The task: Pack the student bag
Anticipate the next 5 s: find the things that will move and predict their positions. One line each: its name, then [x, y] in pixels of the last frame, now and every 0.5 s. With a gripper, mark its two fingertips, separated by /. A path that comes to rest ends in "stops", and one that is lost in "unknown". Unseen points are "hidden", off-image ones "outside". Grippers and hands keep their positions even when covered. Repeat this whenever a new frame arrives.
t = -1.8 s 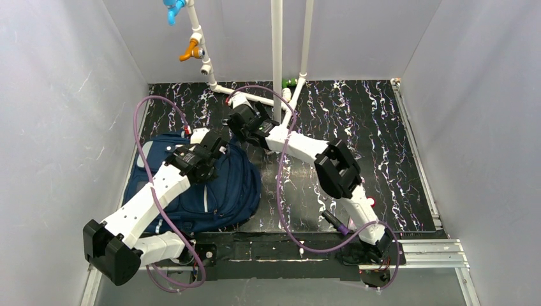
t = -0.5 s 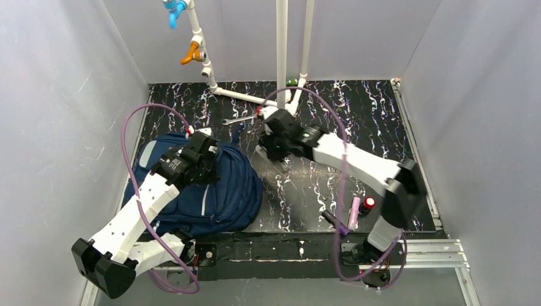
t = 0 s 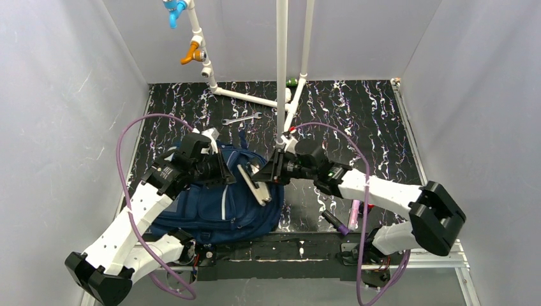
white stapler: [254, 183] [235, 188] [243, 187] hidden hidden hidden hidden hidden hidden hidden hidden
small red and black bottle: [369, 205] hidden hidden hidden hidden hidden hidden [368, 205] [367, 205] hidden [266, 184]
right gripper: [255, 181]/[254, 175] [236, 184]/[234, 179] [243, 188]/[242, 181] [239, 196]/[238, 187] [253, 201]/[251, 190] [295, 204]/[291, 192] [338, 207]/[331, 194] [365, 209]/[357, 196] [364, 203]/[357, 195] [340, 181]/[335, 176] [264, 186]/[260, 181]

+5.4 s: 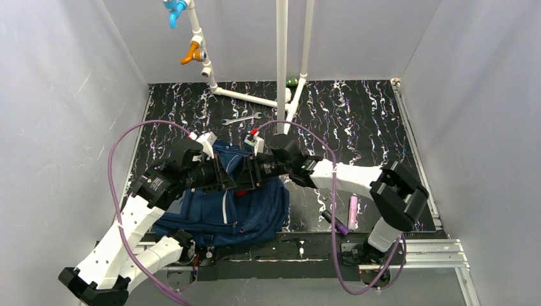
left gripper: [233, 188]/[236, 185] [236, 186]/[239, 184] [238, 185]/[240, 182] [234, 183]/[237, 180] [237, 190]/[239, 180] [232, 211]/[234, 201] [236, 225]/[240, 217] [256, 210]/[252, 202] [263, 207]/[257, 200] [261, 207]/[255, 200] [258, 208]/[252, 201]
right gripper: [240, 191]/[236, 186] [241, 213]/[238, 207] [239, 234]/[237, 227] [222, 246]/[219, 239] [235, 246]/[232, 239] [251, 226]/[246, 220] [262, 219]/[253, 216] [266, 202]/[259, 197] [266, 197]/[260, 191] [271, 191]/[266, 185] [274, 171]/[269, 167]

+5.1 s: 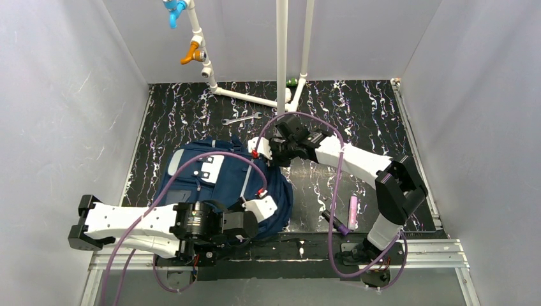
navy blue backpack: [224, 192] [224, 193] [224, 194] [224, 192] [224, 191] [222, 192] [216, 194] [222, 192] [229, 190] [240, 189] [240, 188]
left gripper: [257, 208]/[251, 201] [272, 194]/[253, 181] [269, 194]/[250, 182] [266, 195]/[240, 181] [268, 190]/[233, 175] [262, 185]/[236, 175] [239, 196]/[222, 188] [251, 194]/[240, 185] [265, 192]/[262, 182] [273, 188]/[272, 161] [230, 186]/[231, 160]
right gripper: [274, 167]/[270, 163] [283, 171]/[278, 167] [283, 171]/[278, 167] [277, 167]/[272, 163] [275, 163]/[269, 160] [276, 166]/[271, 161] [263, 164]/[258, 160] [277, 161]/[271, 149] [297, 158]/[289, 138] [299, 173]/[292, 162] [275, 190]/[268, 178]

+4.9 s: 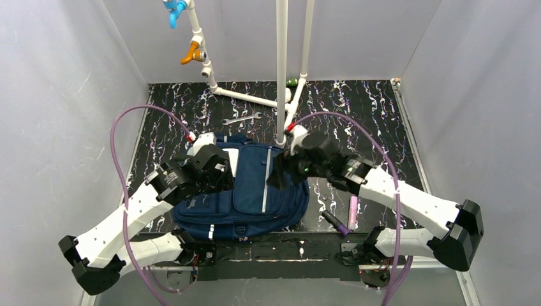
left gripper: [230, 188]/[228, 165] [231, 177]/[240, 146] [231, 176]/[241, 143] [229, 177]/[239, 143] [222, 184]/[231, 152] [214, 192]/[222, 162] [220, 193]/[218, 163] [202, 183]/[189, 152] [198, 185]/[183, 153] stops
right gripper: [276, 188]/[270, 179] [271, 197]/[264, 173] [269, 199]/[262, 172] [268, 199]/[261, 172] [265, 197]/[259, 172] [261, 195]/[256, 172] [254, 200]/[247, 175] [234, 196]/[227, 183] [224, 195]/[219, 188] [220, 194]/[216, 188] [217, 191]/[213, 186]

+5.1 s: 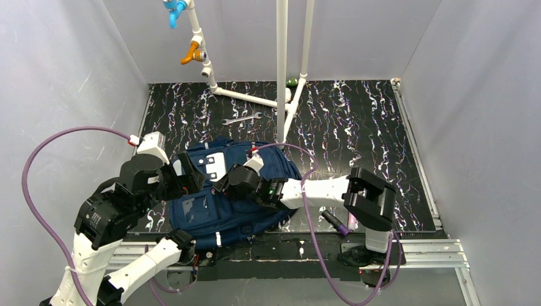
pink highlighter: [353, 212] [353, 212] [353, 212] [353, 212] [353, 212] [353, 212] [353, 212] [353, 212] [351, 212] [342, 198] [312, 191]
left gripper: [201, 188]/[186, 156] [206, 188]/[193, 155] [206, 182]/[200, 153] [189, 175]/[200, 167] [191, 173]/[201, 165] [205, 167]/[205, 147] [224, 162]/[212, 133] [232, 167]/[217, 138] [238, 172]/[222, 143] [246, 174]/[230, 144] [252, 174]/[246, 153]
right gripper: [216, 191]/[213, 186] [215, 189]/[211, 184] [215, 187]/[211, 181] [215, 186]/[211, 181] [220, 208]/[216, 202] [271, 201]/[270, 182] [325, 195]/[330, 169] [351, 213]/[338, 206] [353, 213]/[340, 212] [347, 193]/[338, 189] [313, 187]/[307, 182]

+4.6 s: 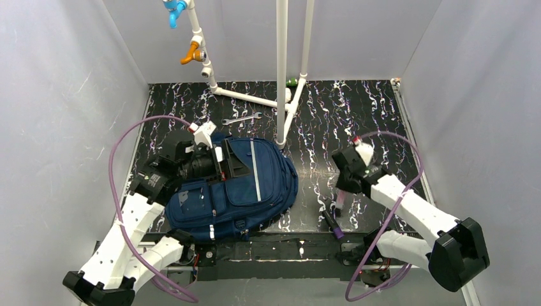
pink highlighter: [341, 196] [307, 190] [274, 185] [272, 186] [266, 172] [268, 163] [267, 161] [263, 161] [259, 165] [251, 179] [237, 186]
left gripper: [248, 174]/[232, 144] [253, 175]/[249, 154] [257, 175]/[266, 165] [260, 176]/[267, 170] [253, 167]/[258, 161] [252, 158]/[256, 153] [245, 161]/[244, 150] [233, 170]/[224, 149] [222, 180]/[211, 156] [213, 193]/[214, 183] [208, 199]/[213, 193]
right gripper: [346, 190]/[337, 186] [308, 187]/[301, 182] [270, 183]/[266, 178] [266, 185]/[262, 180] [275, 180]/[273, 175] [282, 168]/[280, 161] [282, 166]/[279, 159] [278, 167]/[276, 161] [272, 172]/[270, 166] [263, 184]/[261, 178] [248, 189]/[246, 184]

